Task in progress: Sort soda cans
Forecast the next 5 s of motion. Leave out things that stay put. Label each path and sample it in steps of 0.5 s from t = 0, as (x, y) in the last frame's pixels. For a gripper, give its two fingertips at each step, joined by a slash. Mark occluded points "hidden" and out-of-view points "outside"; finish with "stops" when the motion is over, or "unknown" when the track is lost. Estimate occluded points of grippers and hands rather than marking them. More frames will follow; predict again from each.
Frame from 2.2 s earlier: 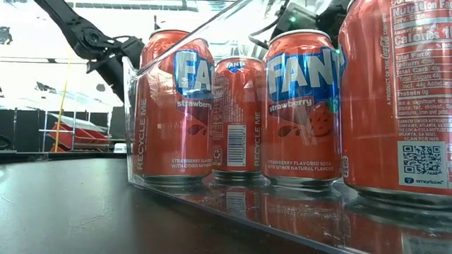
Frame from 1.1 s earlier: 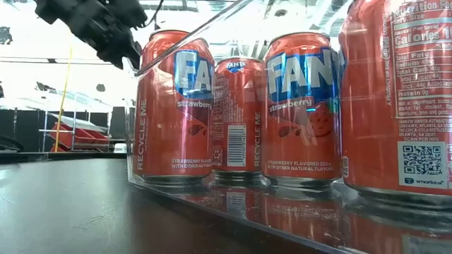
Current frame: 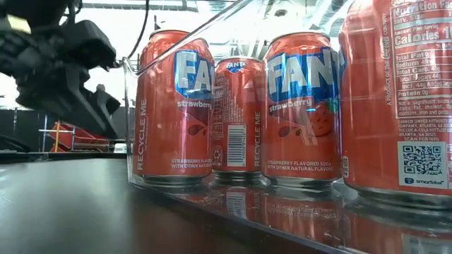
clear plastic bin: (300, 121) (298, 122) (284, 126) (276, 128) (264, 129) (253, 128) (236, 127) (224, 128) (221, 130) stops
red Fanta can: (174, 109) (173, 110) (160, 111) (151, 110) (143, 110) (142, 110) (141, 110) (140, 112) (142, 114) stops
red Fanta can: (239, 119) (237, 119) (222, 120) (212, 121) (199, 122) (190, 123) (178, 123) (170, 124) stops
red Fanta can: (302, 111) (299, 111) (279, 114) (269, 115) (255, 117) (244, 120) (231, 122) (221, 123) (219, 125) stops
red Fanta can: (408, 92) (403, 92) (367, 98) (354, 102) (334, 109) (317, 115) (296, 119) (280, 122) (275, 124) (271, 126) (271, 126)
robot's left gripper: (110, 132)/(98, 128) (110, 173)/(89, 169) (117, 160)/(75, 151) (106, 164)/(60, 156) (90, 171)/(39, 164) (88, 171)/(37, 163) (96, 167)/(51, 159) (107, 167)/(70, 161) (112, 169)/(85, 163) (99, 174)/(68, 166) (83, 182)/(39, 171)
robot's right gripper: outside outside outside (401, 175)/(394, 177) (365, 172)/(370, 170) (349, 171)/(360, 164) (331, 166)/(347, 156) (312, 162)/(332, 152) (312, 170)/(334, 160) (347, 187)/(365, 174) (361, 164)/(372, 156)

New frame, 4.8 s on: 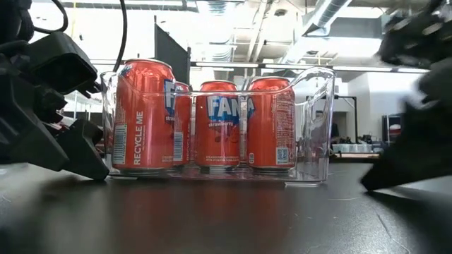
clear plastic bin: (219, 132) (219, 132) (206, 133) stops
red Fanta can: (170, 126) (170, 126) (158, 127) stops
red Fanta can: (218, 126) (218, 126) (205, 128) stops
red Fanta can: (271, 126) (271, 126) (256, 127) stops
robot's left gripper: (88, 180)/(43, 171) (76, 185)/(33, 170) (69, 179)/(18, 159) (102, 170)/(71, 156) (71, 166)/(31, 152) (94, 117)/(87, 113) (97, 89)/(97, 89) (101, 45)/(101, 45) (110, 62)/(110, 62) (113, 52)/(113, 52) (135, 41)/(135, 41)
robot's right gripper: (377, 184)/(387, 171) (303, 150)/(324, 145) (275, 149)/(304, 145) (281, 150)/(309, 145) (351, 158)/(364, 150) (352, 134)/(352, 133) (334, 113)/(335, 113) (390, 55)/(390, 55) (344, 76)/(344, 76) (353, 65)/(353, 65) (305, 23)/(305, 23)

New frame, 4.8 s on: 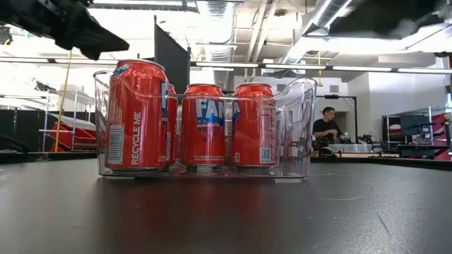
robot's left gripper: (127, 45)/(127, 45) (121, 55)/(121, 55) (115, 67)/(115, 67) (116, 70)/(116, 70) stops
robot's right gripper: (329, 26)/(329, 26) (341, 48)/(341, 48) (349, 65)/(349, 65) (362, 60)/(362, 60) (361, 67)/(358, 69) stops

